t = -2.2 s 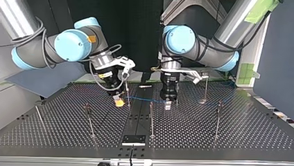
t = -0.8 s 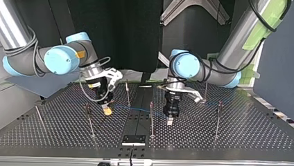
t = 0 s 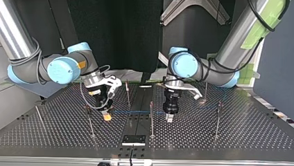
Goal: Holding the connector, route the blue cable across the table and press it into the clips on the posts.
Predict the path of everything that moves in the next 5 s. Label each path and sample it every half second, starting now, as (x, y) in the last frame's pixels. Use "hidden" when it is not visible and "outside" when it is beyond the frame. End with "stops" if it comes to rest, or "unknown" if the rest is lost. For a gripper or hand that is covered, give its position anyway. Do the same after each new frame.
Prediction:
robot's left gripper: (169, 120) (170, 111) (164, 98) (154, 94) (143, 96) (136, 103) (133, 106) (131, 113) (132, 124) (132, 120) (135, 112)

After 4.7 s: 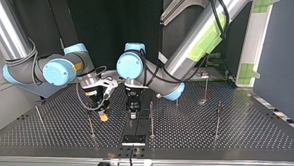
blue cable with connector: (176, 99) (176, 98) (175, 96) (174, 94) (173, 92) (171, 91) (171, 91) (170, 92) (168, 93) stops
robot's left gripper: (133, 117) (137, 108) (140, 98) (139, 88) (139, 78) (132, 82) (133, 80) (132, 86) (135, 91) (140, 95) (141, 93)
robot's right gripper: (107, 114) (110, 109) (111, 101) (114, 89) (115, 80) (111, 80) (112, 78) (109, 82) (104, 86) (102, 87) (102, 87)

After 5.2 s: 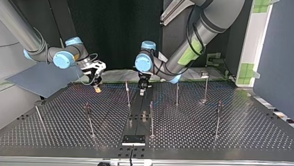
robot's left gripper: (142, 92) (141, 84) (130, 77) (112, 70) (109, 66) (105, 73) (104, 81) (109, 85) (116, 89) stops
robot's right gripper: (100, 88) (96, 89) (96, 87) (92, 88) stops

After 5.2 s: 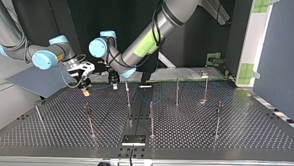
blue cable with connector: (160, 93) (158, 93) (155, 94) (152, 94) (150, 94) (149, 95) (148, 96) (148, 96) stops
robot's left gripper: (115, 88) (109, 90) (107, 93) (102, 93) (98, 99) (101, 107) (104, 116) (104, 113) (105, 110) (102, 103) (98, 93)
robot's right gripper: (89, 91) (84, 96) (79, 100) (73, 104) (71, 105) (70, 105) (69, 107) (70, 107) (70, 107) (68, 107) (64, 107)

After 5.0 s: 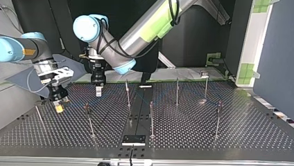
robot's left gripper: (98, 93) (89, 76) (90, 75) (94, 68) (102, 62) (109, 57) (116, 51) (125, 44) (134, 41) (144, 51) (149, 55)

